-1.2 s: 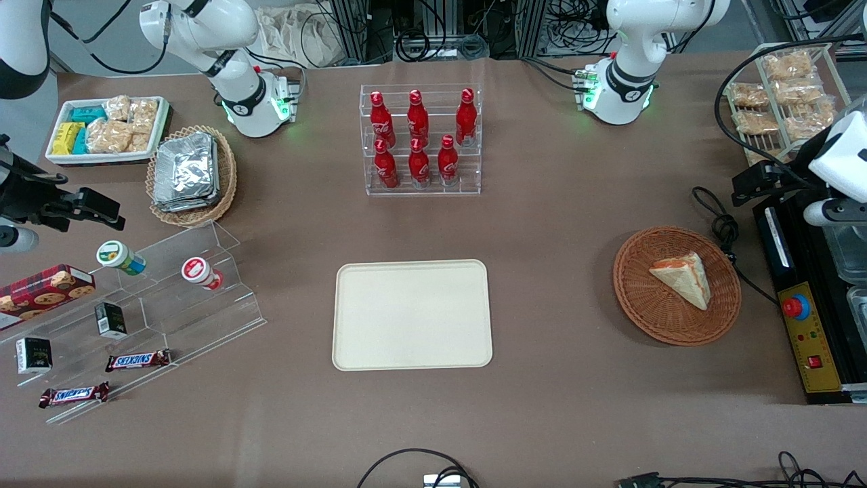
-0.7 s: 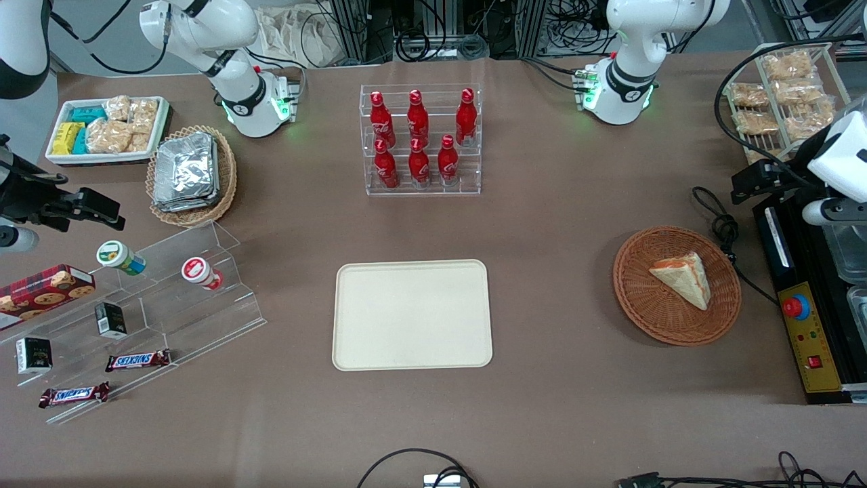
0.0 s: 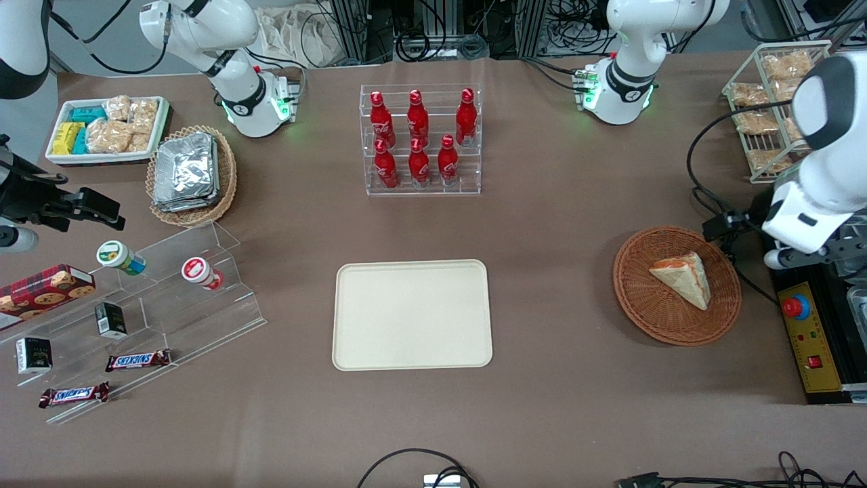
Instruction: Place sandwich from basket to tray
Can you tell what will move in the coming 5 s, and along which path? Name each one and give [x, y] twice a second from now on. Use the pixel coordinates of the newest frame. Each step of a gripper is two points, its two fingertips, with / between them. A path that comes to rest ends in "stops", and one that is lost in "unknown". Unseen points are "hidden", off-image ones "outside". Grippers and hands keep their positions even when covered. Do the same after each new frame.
triangular sandwich: [684, 278] [684, 278] [684, 278] [684, 278] [684, 280] [690, 275] [696, 268] [662, 268] [607, 273] [552, 290] [516, 299]
gripper: [707, 237]/[754, 229] [704, 256]/[737, 237] [684, 272]/[708, 249] [675, 281]/[697, 257] [671, 284]/[689, 264] [677, 277]/[685, 270] [690, 257]/[701, 254] [658, 251]/[670, 251] [602, 254]/[613, 254] [548, 267]/[560, 267] [496, 274]/[508, 276]

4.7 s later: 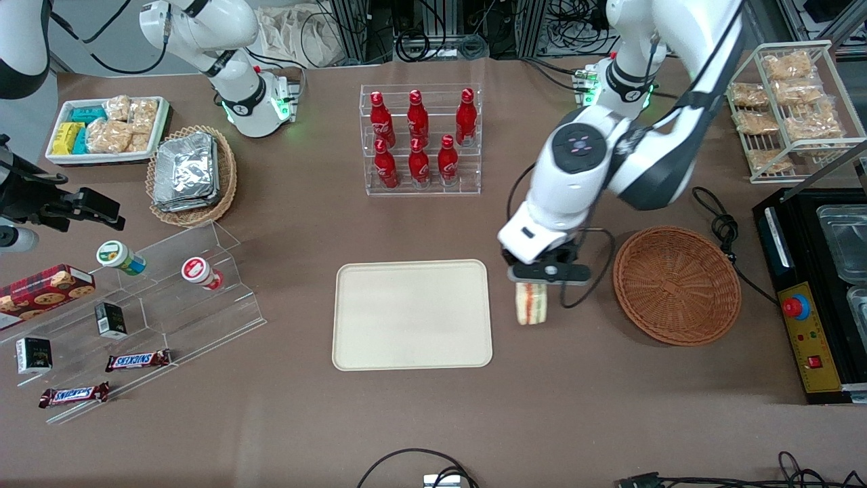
triangular sandwich: [531, 297] [507, 301] [483, 305] [463, 307] stops
gripper: [526, 272]/[538, 273] [483, 275]/[495, 276] [470, 284]/[481, 285] [457, 292]/[469, 293] [455, 292]/[469, 293] [444, 293]/[480, 295] [481, 299]/[523, 291] [566, 298]/[613, 282] [616, 284]/[668, 269] [648, 266]/[703, 255] [704, 244]/[763, 237]

